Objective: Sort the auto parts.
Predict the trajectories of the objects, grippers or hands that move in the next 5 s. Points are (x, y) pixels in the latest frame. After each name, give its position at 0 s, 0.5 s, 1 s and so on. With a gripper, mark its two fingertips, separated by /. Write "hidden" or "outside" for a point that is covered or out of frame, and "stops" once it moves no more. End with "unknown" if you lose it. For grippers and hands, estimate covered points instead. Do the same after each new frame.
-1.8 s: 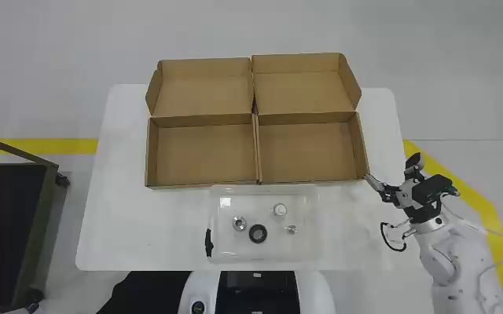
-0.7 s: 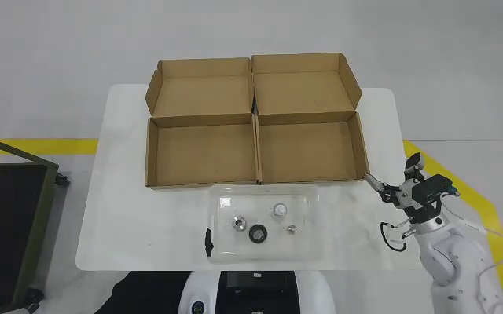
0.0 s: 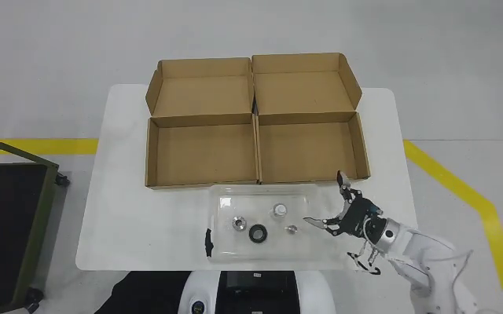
small white bottle: (279, 211) (279, 211) (279, 211) (279, 211) (278, 209) (274, 201) (294, 180) (321, 156) (323, 145) (309, 143) (296, 141)
robot's right gripper: (304, 221)/(334, 173) (275, 245)/(293, 191) (272, 239)/(289, 189) (270, 229)/(282, 195) (272, 217)/(277, 204) (269, 209)/(274, 193) (281, 176)/(287, 160) (320, 155)/(326, 138) (331, 150)/(338, 132) (305, 145)/(314, 133) (291, 140)/(300, 130)

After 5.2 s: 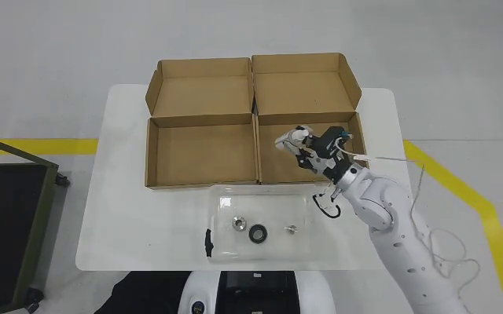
small white bottle: (291, 140) (285, 146) (282, 149) stops
small metal fitting with yellowish cap: (291, 229) (291, 229) (291, 229) (291, 229) (291, 229) (291, 229) hidden hidden hidden (266, 206) (277, 195)
robot's right gripper: (285, 140)/(294, 131) (277, 148)/(285, 140) (270, 157)/(293, 134) (271, 199)/(297, 152) (284, 241)/(298, 187) (289, 249)/(298, 197) (288, 248)/(294, 200) (289, 243)/(292, 209) (285, 230)/(286, 222) (275, 209)/(278, 200) (249, 206)/(254, 195)

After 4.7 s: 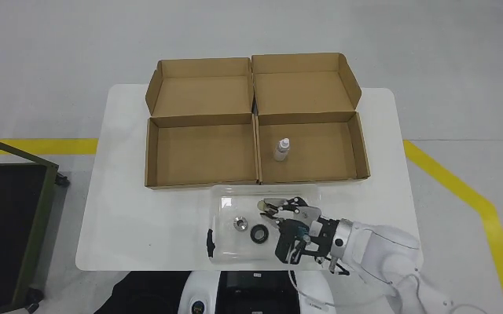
small metal fitting with yellowish cap: (266, 206) (284, 187) (301, 167) (304, 156) (300, 158) (313, 153) hidden hidden hidden (299, 154) (299, 154)
robot's right gripper: (262, 211)/(265, 201) (262, 187)/(269, 176) (308, 159)/(317, 149) (307, 157)/(315, 147) (288, 166)/(294, 157) (314, 151)/(320, 144) (308, 149)/(313, 143) (297, 156)/(302, 150) (289, 160)/(300, 144) (289, 166)/(321, 126) (281, 199)/(309, 147)

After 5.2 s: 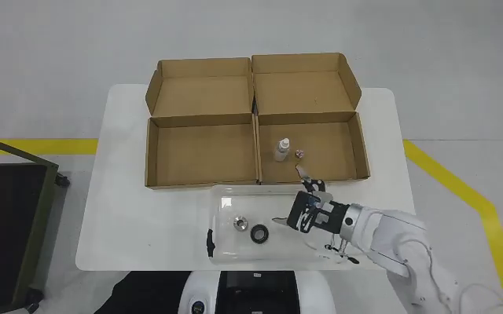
dark hollow cylindrical sleeve: (259, 234) (259, 234) (259, 234) (258, 233) (254, 228) (254, 224) (255, 217) (261, 204) (277, 186) (293, 173) (285, 170)
robot's right gripper: (273, 222)/(295, 167) (259, 253)/(270, 198) (256, 253)/(264, 201) (254, 253)/(259, 203) (250, 241)/(252, 216) (251, 234)/(253, 211) (253, 223)/(258, 198) (251, 219)/(257, 190) (268, 205)/(274, 172) (292, 185)/(301, 150) (279, 183)/(289, 150)

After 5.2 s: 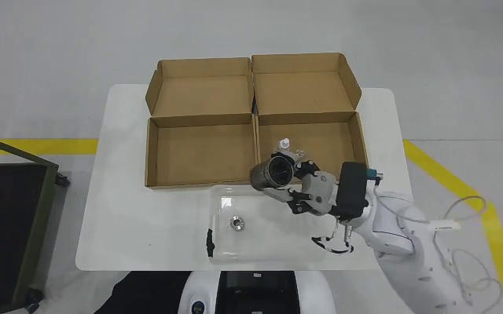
dark hollow cylindrical sleeve: (272, 173) (253, 164) (239, 157) (233, 155) (234, 158) (238, 161) stops
robot's right gripper: (263, 187)/(273, 157) (242, 176)/(254, 153) (230, 164)/(242, 144) (227, 164)/(238, 146) (227, 165)/(237, 148) (224, 171)/(238, 145) (212, 188)/(234, 137) (217, 235)/(228, 180) (228, 247)/(234, 193) (233, 245)/(237, 200) (232, 235)/(234, 209)

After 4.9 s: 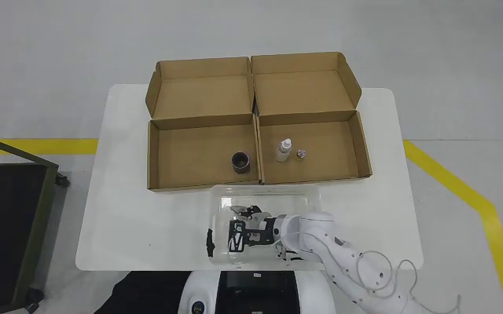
silver metal bushing: hidden hidden hidden (242, 210) (265, 195) (282, 182) (291, 166) (270, 168) (241, 166) (226, 165) hidden
robot's right gripper: (232, 239)/(235, 205) (231, 230)/(232, 215) (225, 229)/(227, 211) (234, 220)/(238, 198) (256, 204)/(264, 180) (274, 190)/(283, 167) (283, 174)/(292, 151) (261, 176)/(270, 156) (230, 173)/(238, 156) (213, 166)/(220, 151) (207, 162)/(212, 148)

